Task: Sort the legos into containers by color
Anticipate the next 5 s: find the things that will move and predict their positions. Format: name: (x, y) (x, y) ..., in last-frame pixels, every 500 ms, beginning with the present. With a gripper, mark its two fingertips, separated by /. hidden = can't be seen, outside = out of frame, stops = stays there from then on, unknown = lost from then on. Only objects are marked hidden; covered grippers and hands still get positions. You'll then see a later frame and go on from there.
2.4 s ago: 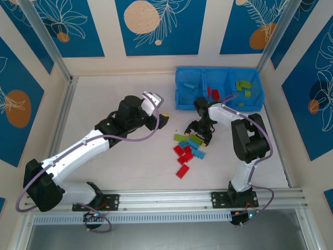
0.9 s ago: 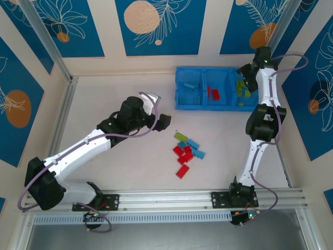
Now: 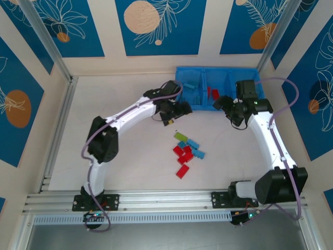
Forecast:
robot's left gripper: (174, 122)/(189, 115) (168, 145)/(182, 147) (172, 149)/(183, 151) (173, 151)/(181, 153) (177, 146)/(182, 147) (187, 130)/(192, 132) (166, 136)/(180, 143) (170, 140)/(182, 147) (174, 141)/(180, 145) (183, 124)/(190, 128) (207, 84)/(214, 85)
robot's right gripper: (218, 106)/(231, 117) (220, 117)/(234, 127) (220, 118)/(234, 128) (220, 119)/(234, 129) (220, 119)/(234, 129) (220, 118)/(234, 128) (220, 117)/(234, 127) (220, 117)/(234, 128) (220, 117)/(234, 128) (220, 116)/(234, 126) (224, 115)/(237, 127)

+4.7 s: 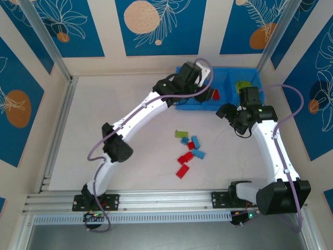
long blue lego brick: (195, 142) (195, 142) (195, 142) (195, 142) (197, 138) (198, 133) (193, 101) (188, 91) stops
robot's left gripper: (203, 90)/(210, 93) (206, 85)/(212, 85) (208, 79)/(221, 81) (181, 70)/(197, 75) (148, 107)/(165, 116) (149, 111)/(166, 119) (148, 111)/(166, 119) (147, 111)/(165, 119) (148, 112)/(165, 120) (142, 125)/(159, 134) (150, 126)/(164, 137)
robot's right gripper: (221, 115)/(234, 125) (227, 117)/(240, 129) (228, 122)/(241, 135) (213, 124)/(227, 134) (192, 138)/(205, 140) (197, 137)/(201, 137) (192, 83)/(195, 84) (188, 89)/(198, 89) (175, 131)/(194, 132) (174, 135)/(189, 136) (183, 123)/(194, 126)

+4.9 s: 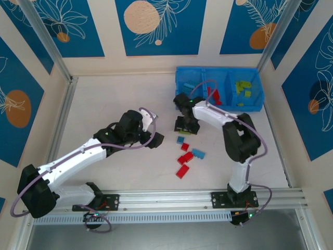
long green lego brick: (185, 131) hidden hidden hidden hidden (241, 89) stops
long blue lego brick: (198, 154) (198, 154) (198, 154) (198, 154) (198, 154) (198, 154) (198, 154) (200, 146) (196, 114) (188, 87) (185, 92)
robot's left gripper: (146, 126)/(161, 136) (162, 115)/(174, 128) (162, 112)/(175, 125) (164, 114)/(176, 127) (164, 114)/(176, 127) (163, 115)/(175, 128) (163, 115)/(175, 129) (163, 117)/(174, 130) (162, 117)/(174, 130) (160, 117)/(174, 129) (160, 118)/(173, 130)
robot's right gripper: (180, 131)/(190, 132) (226, 92)/(235, 99) (240, 79)/(251, 91) (208, 107)/(224, 114) (196, 151)/(209, 150) (192, 153)/(210, 156) (190, 151)/(205, 155) (195, 153)/(206, 156) (193, 101)/(203, 106) (186, 78)/(200, 84) (183, 127)/(199, 127)

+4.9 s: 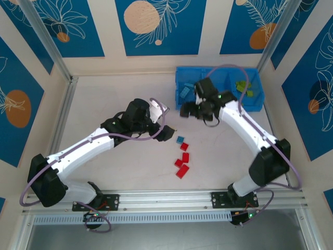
small blue lego brick: (181, 140) hidden hidden hidden (180, 140) (180, 140) (180, 140) hidden hidden hidden (190, 101)
small red lego brick: (184, 147) (184, 147) hidden hidden hidden hidden (222, 84) stops
robot's left gripper: (160, 118)/(173, 130) (161, 120)/(173, 133) (159, 124)/(171, 136) (158, 124)/(170, 137) (159, 123)/(172, 136) (161, 121)/(174, 132) (170, 129)/(185, 134) (174, 138)/(183, 143) (180, 129)/(184, 132) (187, 80)/(192, 82) (186, 80)/(194, 83)
robot's right gripper: (185, 113)/(200, 115) (179, 147)/(193, 144) (180, 149)/(187, 146) (183, 143)/(190, 142) (220, 91)/(226, 94) (213, 85)/(226, 92) (209, 122)/(223, 131) (209, 133)/(223, 142) (204, 130)/(217, 139) (204, 124)/(217, 134) (205, 127)/(218, 136)

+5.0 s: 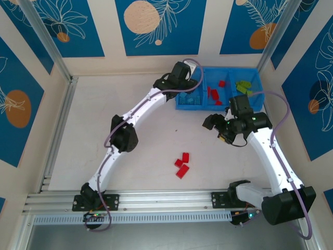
red lego brick: (186, 157) (186, 157) (189, 149) (192, 142) (202, 122) (211, 102) (211, 102) (211, 102) (211, 102) hidden (211, 102)
small red lego brick: (178, 163) (178, 163) (178, 163) (178, 163) (178, 163) (178, 163) (178, 163) (178, 163) hidden hidden (217, 90)
robot's left gripper: (186, 80)/(194, 83) (161, 87)/(172, 94) (149, 112)/(161, 125) (151, 113)/(163, 127) (160, 116)/(170, 128) (160, 115)/(171, 127) (157, 115)/(168, 128) (150, 118)/(161, 132) (147, 121)/(158, 134) (159, 124)/(168, 139) (161, 117)/(172, 129)
robot's right gripper: (205, 126)/(218, 136) (184, 147)/(201, 150) (180, 157)/(191, 157) (189, 141)/(195, 142) (216, 87)/(220, 89) (213, 95)/(221, 99) (184, 147)/(196, 144) (173, 167)/(183, 160) (176, 164)/(181, 161) (188, 130)/(193, 130) (216, 89)/(221, 92)

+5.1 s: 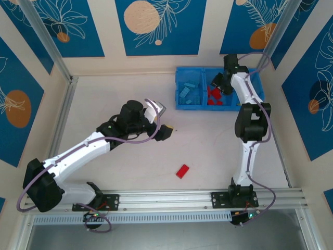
small red lego brick: (217, 90) hidden (210, 97) (210, 97) (210, 97) hidden (210, 97) stops
long red lego brick: (183, 171) (183, 171) (183, 171) (182, 171) (182, 170) hidden (219, 83) (216, 85) stops
robot's left gripper: (161, 117)/(172, 128) (157, 114)/(169, 128) (151, 128)/(157, 147) (146, 139)/(148, 160) (151, 134)/(154, 156) (164, 113)/(175, 129) (158, 106)/(172, 120) (114, 110)/(134, 114) (98, 124)/(116, 125) (101, 119)/(119, 121) (101, 119)/(119, 121)
robot's right gripper: (214, 86)/(222, 91) (200, 105)/(210, 108) (175, 169)/(191, 161) (176, 177)/(187, 167) (177, 165)/(187, 160) (210, 96)/(220, 101) (211, 74)/(222, 83) (203, 108)/(219, 113) (213, 124)/(230, 126) (212, 113)/(228, 113) (210, 117)/(226, 117)

